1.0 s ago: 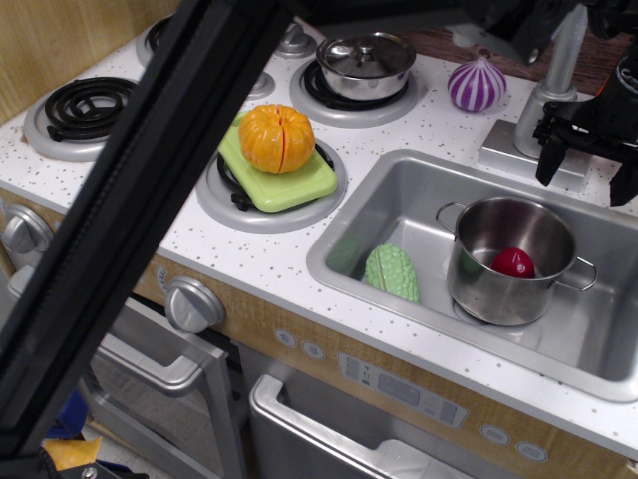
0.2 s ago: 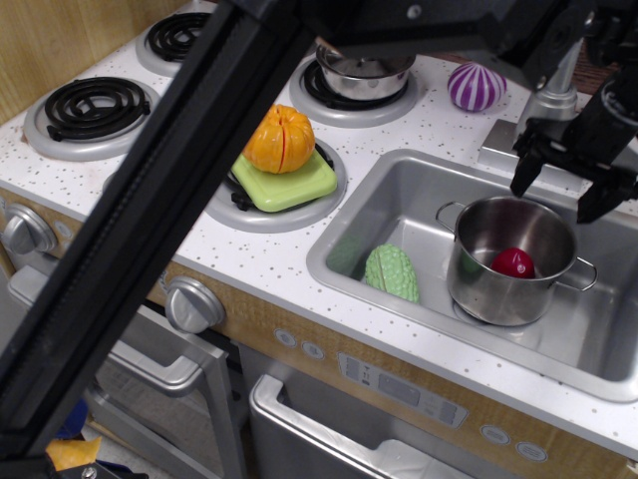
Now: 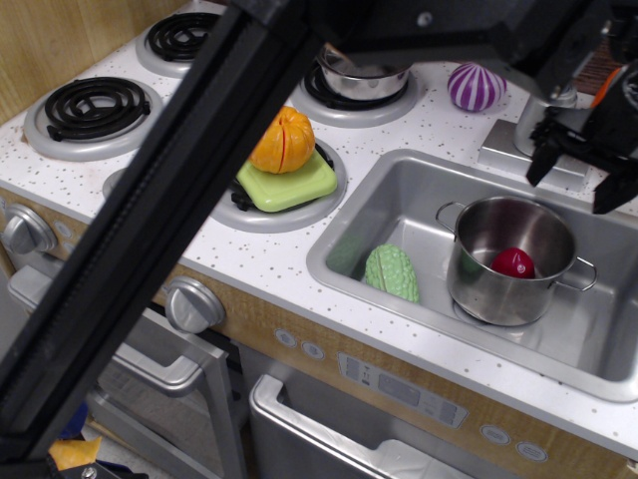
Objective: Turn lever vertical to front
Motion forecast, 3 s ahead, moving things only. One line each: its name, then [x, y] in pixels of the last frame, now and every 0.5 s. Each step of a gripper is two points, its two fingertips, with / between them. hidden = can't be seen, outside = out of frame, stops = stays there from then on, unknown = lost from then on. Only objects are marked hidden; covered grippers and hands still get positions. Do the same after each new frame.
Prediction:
silver faucet lever: hidden [610, 112] [610, 112] [610, 112] [609, 112] [607, 115] [594, 140]
black robot gripper: [532, 186]/[597, 214] [565, 150]/[630, 179] [580, 93]/[636, 118] [588, 88]/[636, 109] [603, 91]/[636, 104] [601, 107]/[634, 117] [578, 174]/[609, 184]

